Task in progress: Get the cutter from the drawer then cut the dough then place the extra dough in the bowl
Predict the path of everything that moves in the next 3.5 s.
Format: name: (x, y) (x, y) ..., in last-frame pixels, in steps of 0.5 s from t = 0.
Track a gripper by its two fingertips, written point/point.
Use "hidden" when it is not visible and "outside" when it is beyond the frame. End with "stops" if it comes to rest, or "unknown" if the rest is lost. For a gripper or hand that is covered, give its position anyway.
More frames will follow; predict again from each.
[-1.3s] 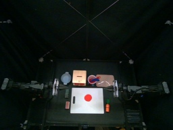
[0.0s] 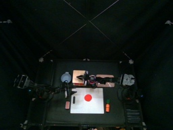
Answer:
wooden drawer with red front: (79, 81) (79, 81) (79, 81) (79, 81) (79, 81) (79, 81) (79, 83) (79, 85)
left gripper: (77, 87)/(77, 92) (77, 86)/(79, 89) (78, 85)/(81, 87) (78, 85)/(81, 86) (79, 85)/(81, 85) (79, 85)/(80, 85) (79, 88)/(81, 88) (80, 90)/(81, 90)

